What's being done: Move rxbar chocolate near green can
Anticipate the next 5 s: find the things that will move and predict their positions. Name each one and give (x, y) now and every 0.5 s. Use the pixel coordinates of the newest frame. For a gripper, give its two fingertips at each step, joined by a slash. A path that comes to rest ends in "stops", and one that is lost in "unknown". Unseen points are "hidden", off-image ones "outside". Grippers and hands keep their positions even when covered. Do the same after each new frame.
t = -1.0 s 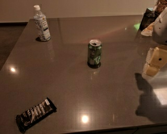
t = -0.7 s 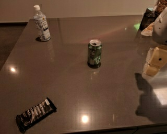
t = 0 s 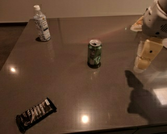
robot gripper with beige fingers: (138, 71)/(137, 61) (122, 69)/(120, 58) (103, 76)/(101, 64) (87, 86)/(85, 72) (73, 96)/(71, 81) (66, 106)/(62, 89) (62, 116)/(56, 98) (59, 124)/(52, 103) (54, 130)/(46, 108) (50, 131)/(42, 109) (45, 131)/(37, 110)

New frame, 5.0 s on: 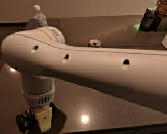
black rxbar chocolate bar: (36, 115) (36, 115) (37, 115) (50, 95) (62, 83) (72, 76) (83, 68) (88, 68) (91, 68) stops
green soda can: (95, 53) (95, 53) (95, 53) (95, 53) (95, 53) (96, 53) (96, 53) (101, 51) (103, 51) stops
robot gripper with beige fingers: (45, 131)/(37, 110) (42, 124)/(37, 111) (41, 121)/(37, 111) (55, 97)/(52, 90) (66, 84)/(64, 78) (76, 77)/(74, 71) (86, 70)/(85, 64) (91, 68)/(89, 63) (93, 67)/(92, 63) (93, 75)/(92, 61) (95, 80)/(92, 60)

